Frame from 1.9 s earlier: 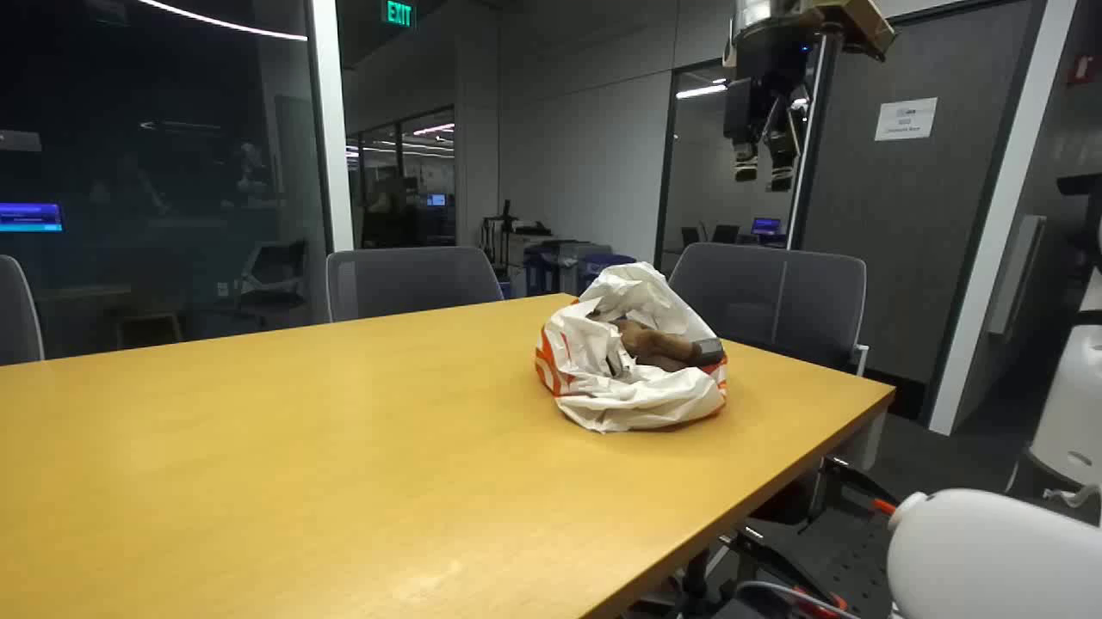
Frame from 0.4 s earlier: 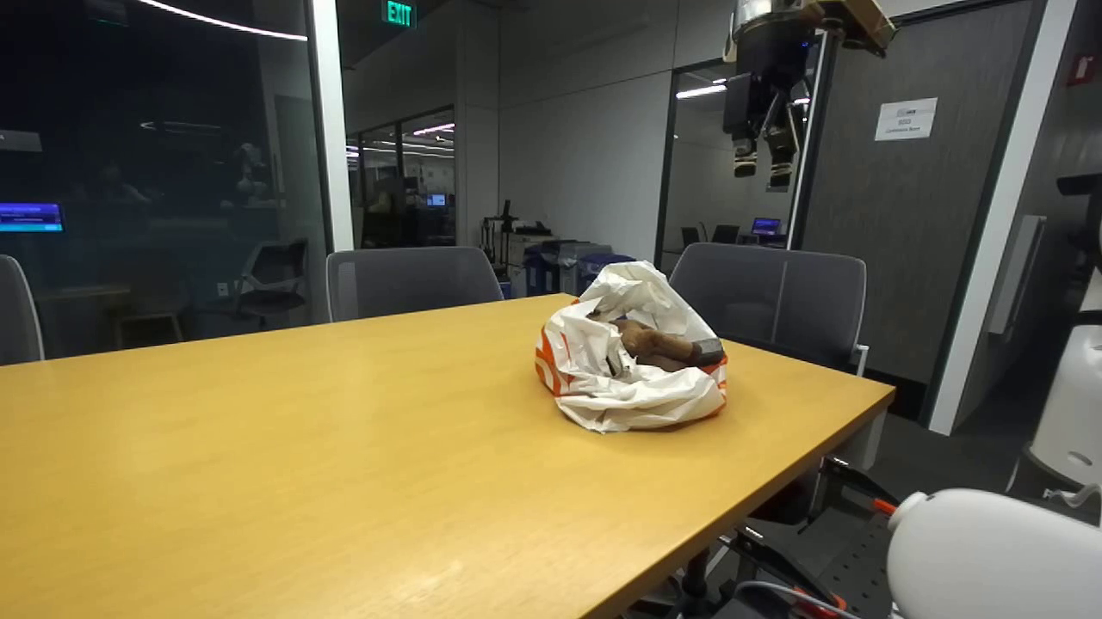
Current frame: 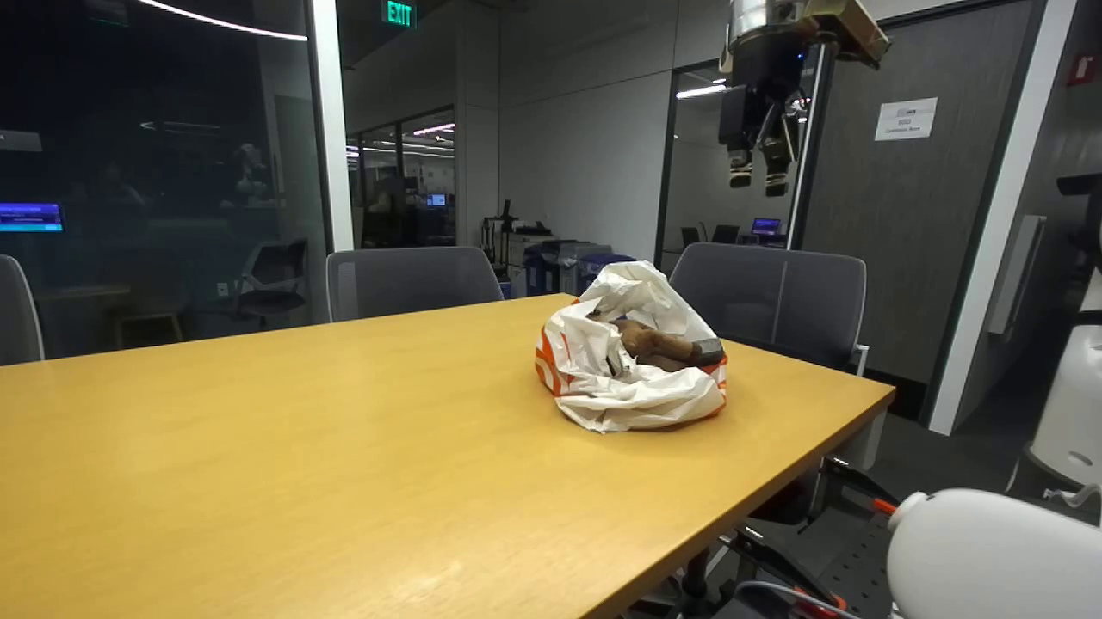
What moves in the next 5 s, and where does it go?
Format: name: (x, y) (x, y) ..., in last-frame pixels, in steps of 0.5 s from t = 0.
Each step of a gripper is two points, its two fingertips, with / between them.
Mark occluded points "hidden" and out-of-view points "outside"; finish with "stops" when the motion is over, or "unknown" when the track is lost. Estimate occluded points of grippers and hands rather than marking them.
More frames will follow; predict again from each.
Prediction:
brown plush animal: (653, 346) (653, 346) (653, 346) (653, 347) (654, 349) (657, 345) (671, 308) (697, 251) (643, 275) (546, 322) (550, 428)
dark gray whiteboard eraser: (699, 352) (699, 352) (699, 352) (699, 352) (701, 355) (704, 353) (725, 370) (756, 399) stops
gripper: (774, 196)/(742, 189) (722, 241)/(692, 238) (688, 311)/(659, 312) (658, 326)/(633, 339) (663, 348)/(648, 359) (656, 351)/(653, 354) (687, 302)/(684, 303) (731, 234)/(730, 232) (703, 246)/(705, 243) (581, 311)/(581, 311) (571, 347)/(566, 347)

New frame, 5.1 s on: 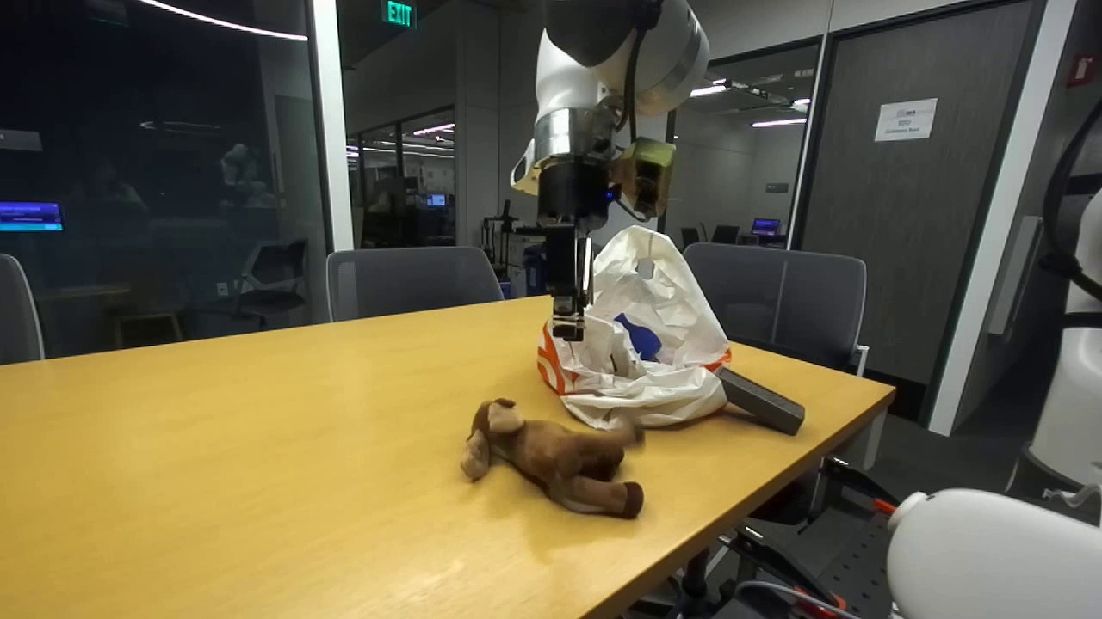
gripper: (574, 341)/(567, 339) (635, 294)/(615, 283) (733, 288)/(710, 286) (772, 321)/(752, 330) (746, 313)/(723, 323) (757, 335)/(732, 347) (757, 338)/(733, 350) (757, 362)/(737, 375) (754, 386)/(738, 396) (748, 406)/(740, 413) (782, 395)/(776, 406)

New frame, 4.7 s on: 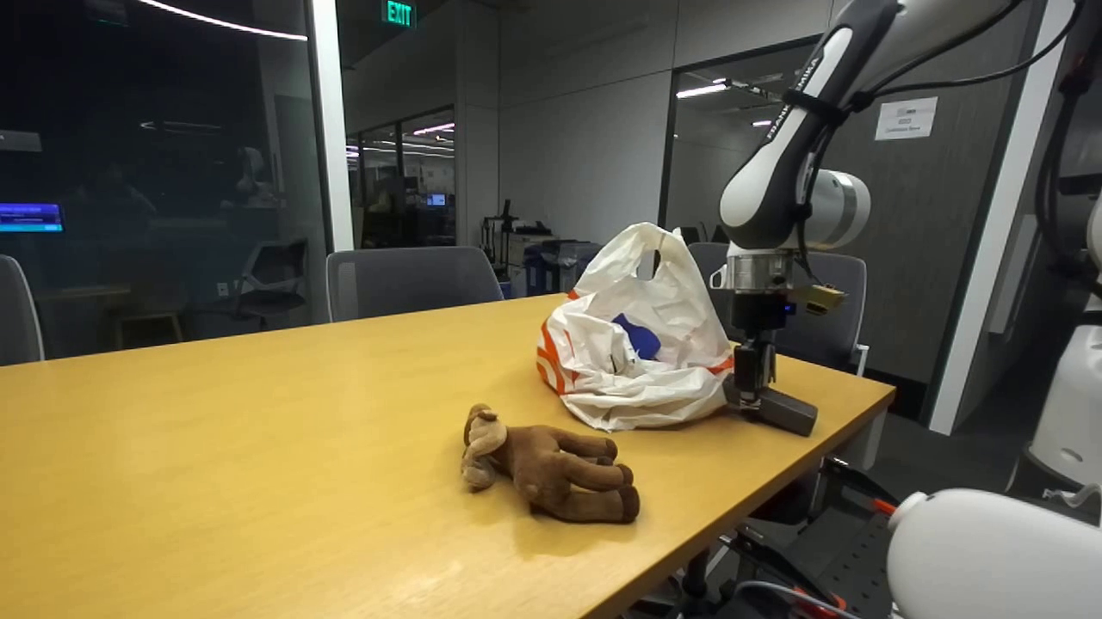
dark gray whiteboard eraser: (770, 406) (743, 370) (716, 335) (646, 382) (575, 398) (546, 406) (532, 416) (518, 426) stops
gripper: (758, 407)/(750, 415) (769, 366)/(765, 377) (701, 336)/(705, 347) (627, 382)/(638, 401) (538, 417)/(547, 454) (515, 349)/(521, 384) (524, 378)/(538, 431) (567, 319)/(570, 364) (595, 297)/(593, 337) (620, 284)/(612, 317) (644, 310)/(628, 328)

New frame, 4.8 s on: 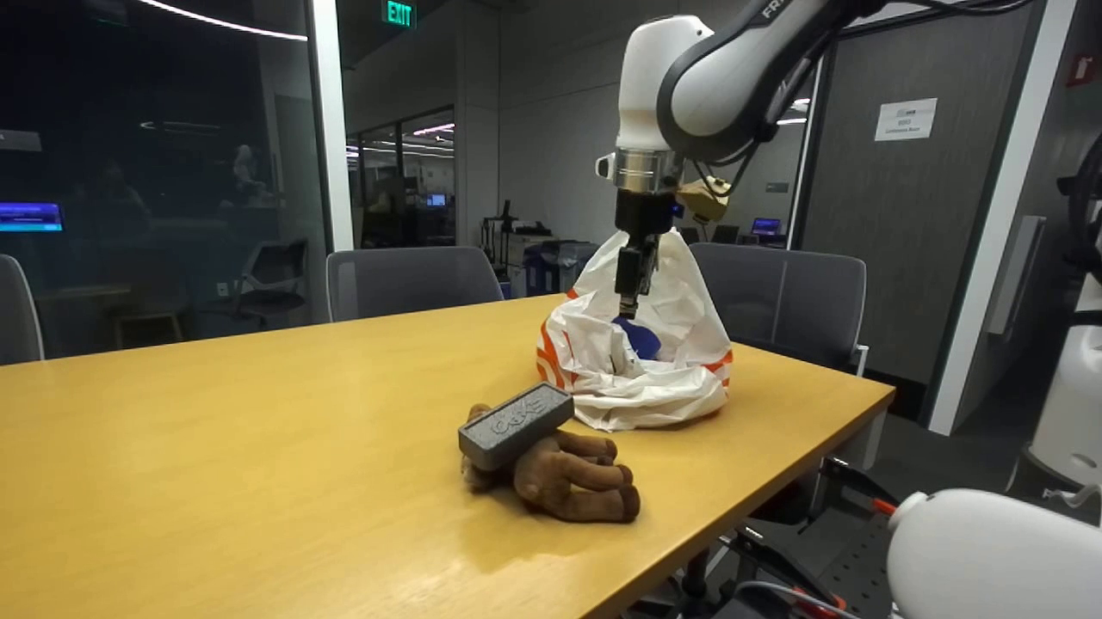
gripper: (640, 293)/(628, 317) (643, 306)/(625, 324) (655, 314)/(633, 333) (646, 329)/(621, 345) (646, 327)/(622, 344) (654, 331)/(631, 352) (636, 339)/(620, 352) (626, 340)/(621, 344) (656, 328)/(653, 331) (655, 308)/(653, 309) (660, 309)/(655, 302)

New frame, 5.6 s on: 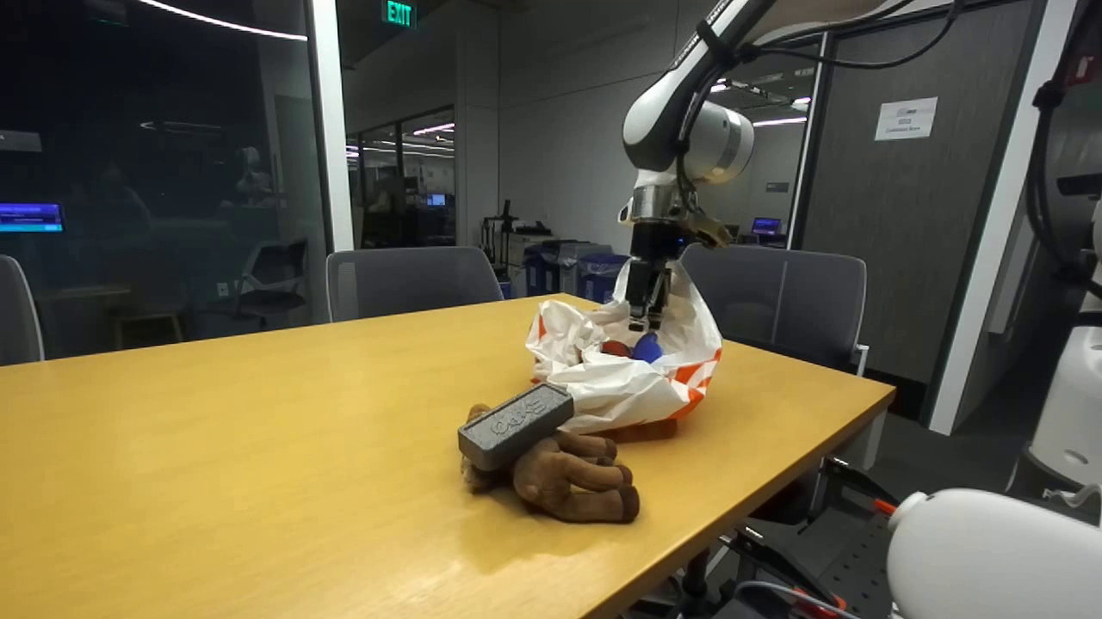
blue sponge: (642, 354) (644, 356) (645, 357) (644, 358) (636, 360) (628, 354) (634, 329) (622, 295) (547, 308) (482, 366) (462, 416)
gripper: (653, 329)/(638, 332) (675, 339)/(653, 351) (676, 341)/(652, 354) (669, 350)/(641, 363) (654, 360)/(641, 366) (645, 360)/(639, 362) (657, 328)/(655, 329) (653, 277)/(653, 276) (569, 298)/(570, 299) (516, 335)/(516, 344) (549, 297)/(540, 320)

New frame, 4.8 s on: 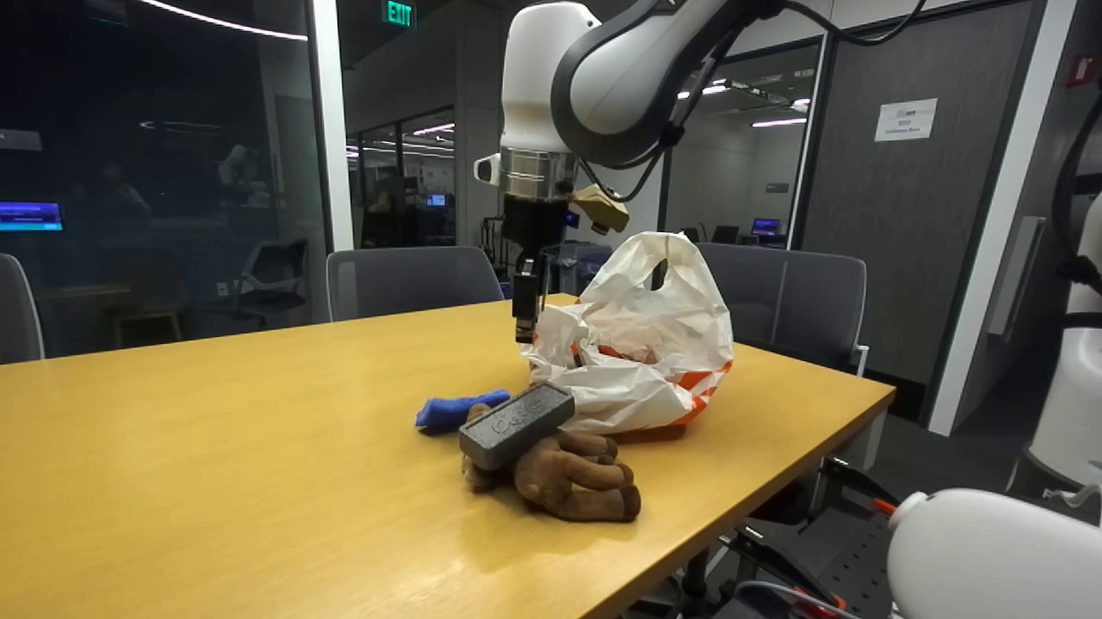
white and orange plastic bag: (632, 342) (632, 342) (631, 343) (626, 348) (616, 351) (609, 353) (605, 354) (607, 352) (625, 339) (633, 324) (630, 326)
red and green plush toy: (604, 361) (604, 361) (604, 361) (604, 361) (600, 361) (596, 362) (593, 363) (597, 360) (622, 337) (633, 307) (616, 294)
gripper: (529, 322)/(524, 340) (606, 276)/(594, 302) (664, 316)/(649, 336) (630, 328)/(611, 342) (603, 338)/(582, 346) (603, 355)/(585, 371) (593, 359)/(582, 373) (591, 364)/(588, 369) (634, 334)/(632, 338) (638, 295)/(638, 298) (623, 284)/(624, 283)

